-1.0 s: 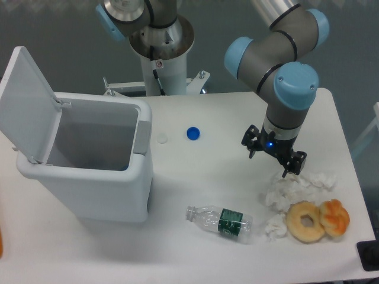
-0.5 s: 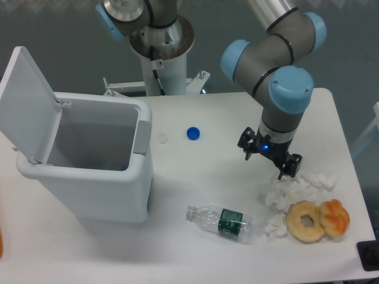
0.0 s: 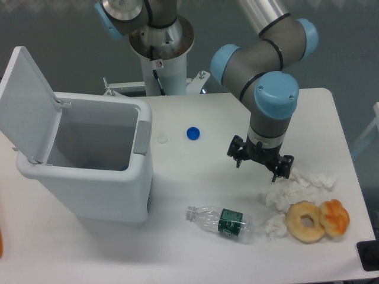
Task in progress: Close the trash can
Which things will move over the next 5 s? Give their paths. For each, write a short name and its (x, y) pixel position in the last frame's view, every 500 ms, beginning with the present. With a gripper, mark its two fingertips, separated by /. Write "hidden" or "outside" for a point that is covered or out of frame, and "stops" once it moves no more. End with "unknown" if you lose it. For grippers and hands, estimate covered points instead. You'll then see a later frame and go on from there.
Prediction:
white trash can lid: (29, 108) (29, 108) (29, 108) (29, 108) (29, 108) (29, 108) (29, 108) (29, 108) (29, 108) (33, 108) (46, 109)
gripper: (273, 178)/(240, 164) (271, 169)/(238, 162) (230, 138)/(217, 136) (204, 110)/(156, 107) (136, 80)/(83, 71) (71, 72)/(15, 52) (41, 76)/outside (42, 84)/outside (55, 85)/(3, 67) (70, 84)/(18, 69) (96, 85)/(44, 76)

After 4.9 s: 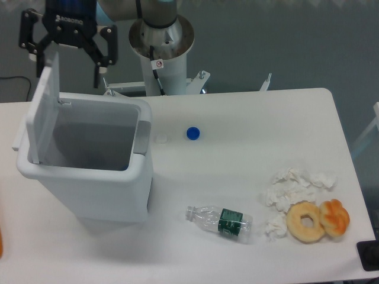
white trash can lid: (44, 109) (60, 114) (70, 121) (76, 126) (80, 129) (82, 131) (83, 133) stops
gripper: (92, 85)/(40, 75) (125, 94)/(75, 89) (139, 100)/(90, 97) (149, 114)/(103, 113) (157, 121)/(111, 120) (160, 123)/(116, 123) (162, 129)/(119, 129) (168, 130)/(125, 131) (168, 132)/(125, 133) (171, 132)/(128, 133) (172, 137)/(130, 139)

